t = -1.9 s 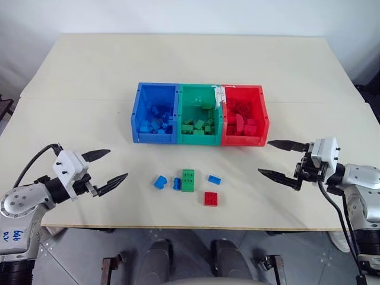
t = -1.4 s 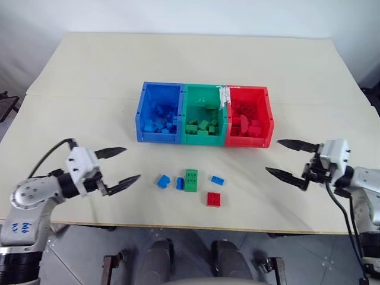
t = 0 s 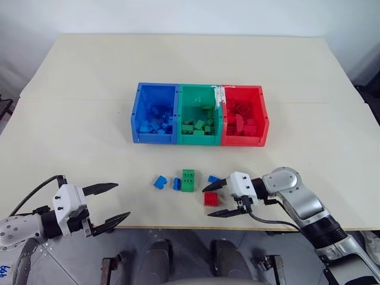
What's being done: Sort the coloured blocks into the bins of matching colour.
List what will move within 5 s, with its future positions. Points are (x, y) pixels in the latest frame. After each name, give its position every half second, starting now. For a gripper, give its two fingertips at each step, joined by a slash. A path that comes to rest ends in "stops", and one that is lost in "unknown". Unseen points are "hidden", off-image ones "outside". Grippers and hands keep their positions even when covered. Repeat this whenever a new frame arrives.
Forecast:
red square block: (211, 199) (230, 140) (244, 96) (248, 102) (244, 101) (247, 101) (245, 101) (244, 100) (245, 101) stops
flat blue block: (214, 180) (213, 180) (212, 180) (215, 180) (213, 179) (215, 180) (215, 172) (165, 123) (153, 118) (155, 121) (155, 121)
left gripper: (119, 185)/(131, 212) (142, 169)/(154, 197) (161, 158)/(173, 185) (156, 160)/(166, 187) (139, 155)/(150, 181) (125, 160)/(139, 187) (128, 164)/(142, 192) (110, 162)/(130, 183) (115, 158)/(135, 179) (129, 157)/(146, 182) (130, 162)/(146, 187)
right gripper: (202, 191)/(207, 215) (227, 131)/(224, 150) (248, 84)/(234, 102) (285, 128)/(273, 153) (256, 151)/(252, 179) (220, 166)/(218, 189) (213, 167)/(212, 177) (166, 119)/(163, 128) (174, 106)/(167, 128) (200, 124)/(196, 153) (195, 143)/(193, 170)

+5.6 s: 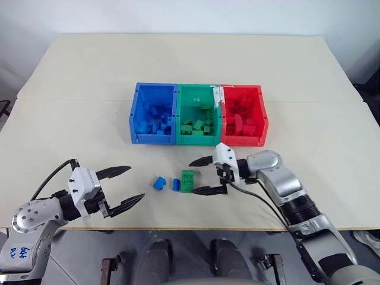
large green block: (187, 181) (191, 156) (197, 124) (201, 102) (198, 110) (202, 112) (202, 112) (205, 112) (206, 112) (206, 112) (201, 112)
narrow blue block: (176, 185) (175, 185) (174, 185) (174, 185) (174, 185) (177, 185) (177, 185) (179, 185) (177, 171) (163, 103) (166, 116)
left gripper: (131, 167)/(145, 194) (135, 165)/(148, 192) (138, 161)/(151, 189) (138, 159)/(151, 187) (124, 165)/(137, 191) (141, 168)/(151, 196) (177, 174)/(182, 203) (179, 175)/(182, 199) (180, 164)/(183, 178) (161, 97)/(171, 110) (147, 112)/(161, 137)
right gripper: (189, 166)/(190, 191) (190, 142)/(187, 168) (197, 111)/(190, 135) (209, 96)/(199, 118) (243, 130)/(240, 157) (249, 145)/(247, 175) (247, 148)/(245, 179) (251, 164)/(251, 197) (248, 169)/(250, 204) (249, 162)/(249, 196) (249, 157)/(246, 191)

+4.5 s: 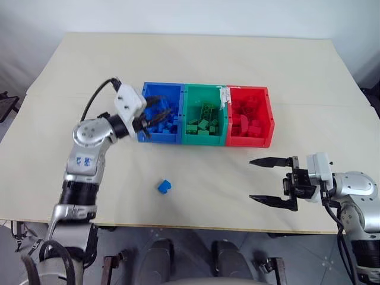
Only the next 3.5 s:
narrow blue block: (163, 103) (166, 116) (166, 116) (167, 116) (168, 116) (170, 116) (167, 116) (166, 116)
chunky blue block: (164, 186) (161, 188) (161, 188) (161, 177) (159, 163) (153, 130) (156, 118) (158, 113)
left gripper: (161, 97)/(171, 110) (147, 112)/(161, 137) (84, 163)/(100, 187) (106, 162)/(119, 181) (133, 155)/(143, 168) (149, 128)/(157, 137) (144, 113)/(160, 131) (132, 117)/(150, 140)
right gripper: (249, 162)/(249, 196) (249, 157)/(246, 191) (247, 156)/(247, 188) (245, 150)/(244, 183) (244, 146)/(241, 179) (251, 132)/(241, 162) (261, 134)/(249, 163) (264, 135)/(253, 165)

